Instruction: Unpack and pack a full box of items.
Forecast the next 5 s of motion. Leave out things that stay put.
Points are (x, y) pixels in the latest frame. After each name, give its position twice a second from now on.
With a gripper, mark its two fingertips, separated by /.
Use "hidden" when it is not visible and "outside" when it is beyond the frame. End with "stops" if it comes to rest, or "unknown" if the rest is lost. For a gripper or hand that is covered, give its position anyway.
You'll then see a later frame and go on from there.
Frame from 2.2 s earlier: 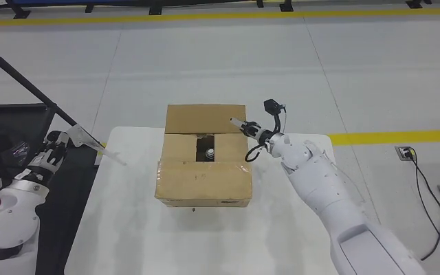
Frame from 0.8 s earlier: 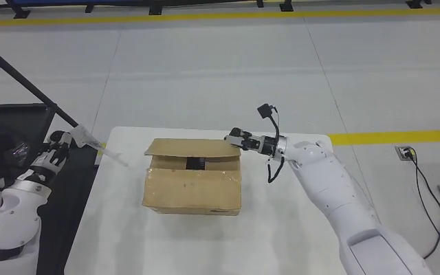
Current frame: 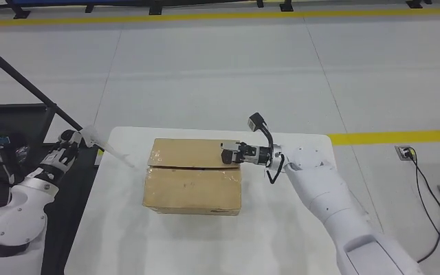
clear tape strip: (102, 144) (108, 145) (110, 145) (112, 144) (117, 140) (124, 135) (131, 136) (134, 137) (136, 135) (138, 133) (140, 131)
robot's left gripper: (78, 132)/(79, 132) (85, 131)/(86, 131) (86, 130)/(87, 130) (88, 129)/(89, 129) (95, 121)/(95, 121) (97, 115)/(97, 115) (95, 109)/(95, 109) (100, 108)/(100, 108) (102, 108)/(102, 108) (101, 108)/(101, 108) (101, 111)/(101, 111)
robot's right gripper: (223, 144)/(223, 155) (222, 152)/(220, 160) (224, 156)/(222, 166) (227, 157)/(224, 167) (221, 148)/(225, 148) (200, 165)/(206, 152) (193, 181)/(195, 163) (169, 181)/(190, 150) (169, 176)/(184, 159) (164, 177)/(177, 161) (180, 161)/(181, 161)

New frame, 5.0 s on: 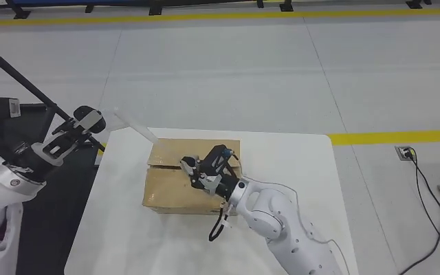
clear tape strip: (140, 131) (145, 135) (152, 138) (158, 139) (164, 138) (170, 141) (175, 144) (192, 151) (190, 141) (186, 124) (181, 117)
robot's left gripper: (101, 111)/(101, 111) (103, 115)/(103, 115) (104, 121)/(105, 122) (110, 126)/(110, 126) (103, 127)/(103, 127) (103, 130)/(105, 132) (93, 132)/(107, 142) (117, 146)/(133, 161) (126, 148)/(143, 164) (133, 148)/(150, 165) (150, 138)/(165, 147)
robot's right gripper: (180, 161)/(181, 161) (193, 165)/(194, 164) (206, 160)/(206, 159) (213, 150)/(214, 150) (221, 139)/(221, 138) (225, 127)/(225, 127) (226, 126)/(226, 126) (227, 114)/(227, 114) (233, 103)/(233, 103) (237, 98)/(237, 99) (228, 97)/(229, 97)

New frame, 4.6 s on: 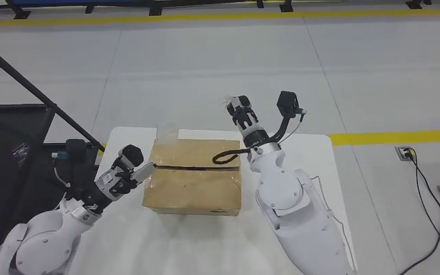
clear tape strip: (185, 120) (179, 116) (180, 114) (182, 113) (182, 112) (180, 110) (177, 109) (172, 108) (168, 111) (173, 126) (179, 132)
robot's left gripper: (136, 148)/(155, 166) (156, 137)/(166, 143) (160, 136)/(166, 139) (164, 139)/(169, 144) (162, 133)/(169, 136) (162, 125)/(162, 125) (140, 116)/(140, 116) (126, 121)/(145, 124) (107, 135)/(147, 139) (91, 152)/(108, 147) (104, 153)/(121, 154)

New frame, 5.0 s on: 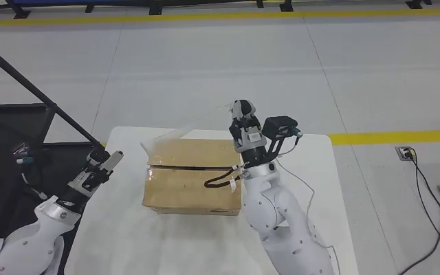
clear tape strip: (179, 132) (166, 146) (163, 137) (156, 161) (157, 161) (161, 165) (162, 168) (163, 170) (164, 172) (157, 168) (159, 159)
robot's left gripper: (104, 153)/(121, 154) (113, 158)/(118, 147) (117, 167)/(114, 150) (116, 168)/(106, 145) (126, 182)/(119, 158) (135, 184)/(130, 164) (138, 179)/(138, 175) (135, 180)/(133, 168) (140, 184)/(140, 178) (136, 175)/(136, 175) (131, 167)/(131, 167)
robot's right gripper: (236, 101)/(237, 101) (204, 118)/(204, 118) (200, 114)/(201, 114) (186, 145)/(186, 145) (194, 147)/(195, 147) (192, 157)/(192, 157) (191, 157)/(191, 156) (194, 161)/(194, 160) (194, 163)/(194, 162) (185, 165)/(185, 164) (193, 150)/(193, 150)

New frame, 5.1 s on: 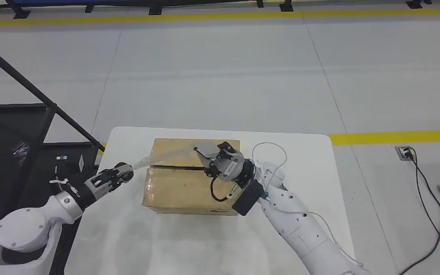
clear tape strip: (160, 157) (161, 156) (165, 156) (167, 155) (168, 155) (169, 154) (170, 154) stops
robot's left gripper: (131, 166)/(131, 166) (133, 161)/(133, 161) (140, 159)/(140, 159) (143, 160)/(143, 160) (141, 164)/(143, 159) (137, 167)/(140, 157) (132, 167)/(135, 156) (125, 165)/(121, 143) (139, 167)/(136, 144) (150, 161)/(149, 137) (153, 161)/(152, 136)
robot's right gripper: (195, 149)/(196, 148) (191, 148)/(191, 148) (192, 144)/(192, 144) (194, 141)/(194, 141) (195, 140)/(195, 139) (200, 140)/(200, 140) (205, 142)/(205, 142) (208, 140)/(208, 140) (202, 136)/(202, 136) (199, 133)/(199, 133) (199, 131)/(200, 131)

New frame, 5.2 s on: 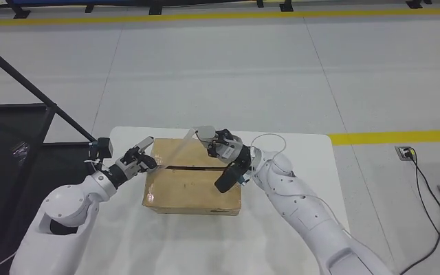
clear tape strip: (172, 153) (169, 154) (168, 153) (169, 154) (169, 153) (169, 152) (168, 151) (167, 151) (165, 151) (164, 151) (161, 153)
robot's left gripper: (152, 161)/(151, 137) (141, 162)/(137, 137) (133, 174)/(136, 154) (137, 165)/(150, 159) (148, 163)/(153, 162) (147, 160)/(148, 160) (147, 164)/(147, 163) (146, 165)/(146, 165) (141, 163)/(141, 163) (138, 166)/(138, 166) (131, 171)/(136, 165)
robot's right gripper: (196, 132)/(196, 132) (189, 138)/(189, 137) (188, 136)/(189, 136) (188, 137)/(188, 137) (189, 138)/(189, 137) (191, 135)/(191, 135) (192, 134)/(192, 134) (191, 135)/(191, 135) (189, 135)/(189, 135) (189, 136)/(189, 135) (183, 141)/(183, 141)

